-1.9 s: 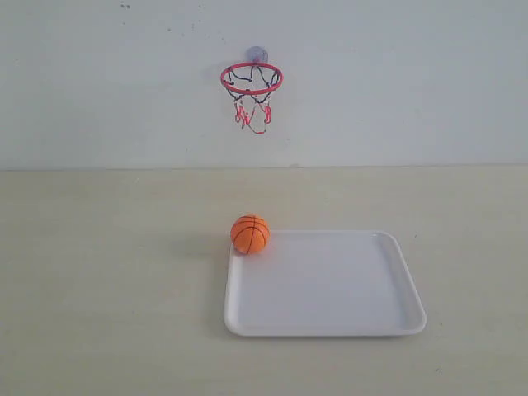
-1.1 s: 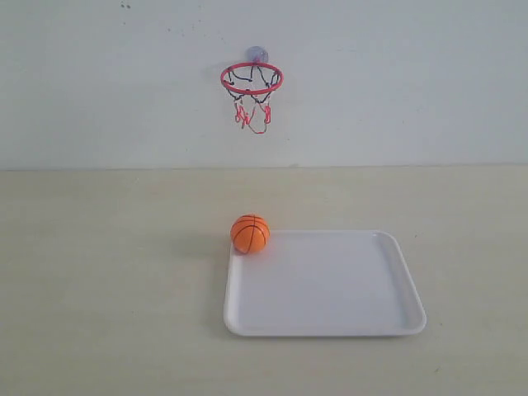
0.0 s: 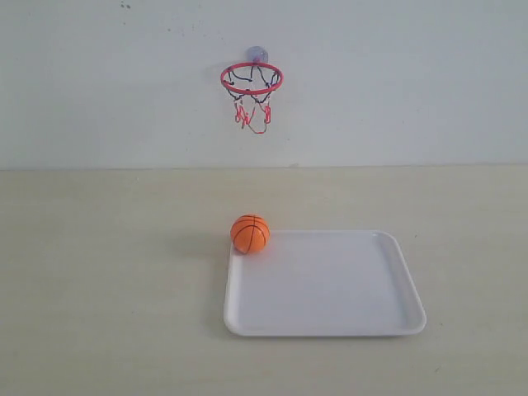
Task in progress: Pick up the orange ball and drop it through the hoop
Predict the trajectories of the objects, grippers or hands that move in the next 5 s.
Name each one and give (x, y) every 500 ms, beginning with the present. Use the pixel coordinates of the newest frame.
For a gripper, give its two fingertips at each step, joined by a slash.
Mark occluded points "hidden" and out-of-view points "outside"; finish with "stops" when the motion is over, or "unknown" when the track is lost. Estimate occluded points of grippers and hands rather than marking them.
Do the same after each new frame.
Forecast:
small orange basketball: (250, 234) (250, 234) (250, 234) (250, 234) (250, 234) (250, 234) (250, 234) (248, 218) (227, 166) (200, 77) (210, 46)
robot's left gripper: outside outside (115, 132)/(118, 132) (208, 178)/(243, 197) (238, 201)/(272, 226) (238, 214)/(273, 239) (237, 231)/(269, 255) (239, 232)/(263, 251) (216, 174)/(242, 185) (195, 56)/(220, 54) (204, 49)/(228, 46)

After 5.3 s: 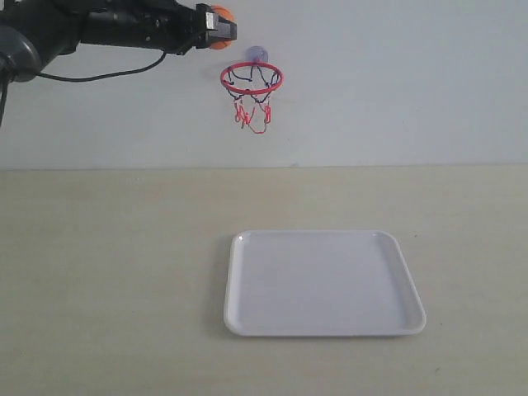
small orange basketball: (216, 27) (236, 43) (240, 41) (249, 77) (266, 137) (264, 184) (234, 212) (187, 219) (148, 211) (136, 194) (142, 180)
robot's left gripper: (211, 37)/(236, 33) (236, 51)/(260, 47) (235, 50)/(260, 46) (231, 43)/(257, 44) (227, 39)/(258, 41) (217, 66)/(220, 65) (193, 58)/(194, 57) (177, 32)/(179, 31) (151, 160)/(153, 159) (118, 335)/(120, 333) (109, 351)/(111, 348)

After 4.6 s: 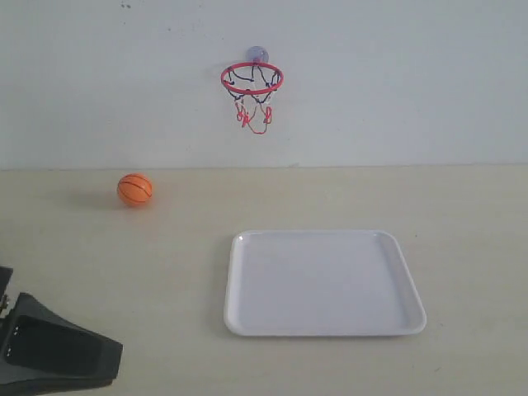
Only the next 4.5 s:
small orange basketball: (135, 190) (144, 177) (154, 180) (164, 183) (172, 184) (172, 182) (167, 178) stops
robot's left gripper: (112, 359)/(114, 357) (105, 322)/(107, 320) outside outside stops

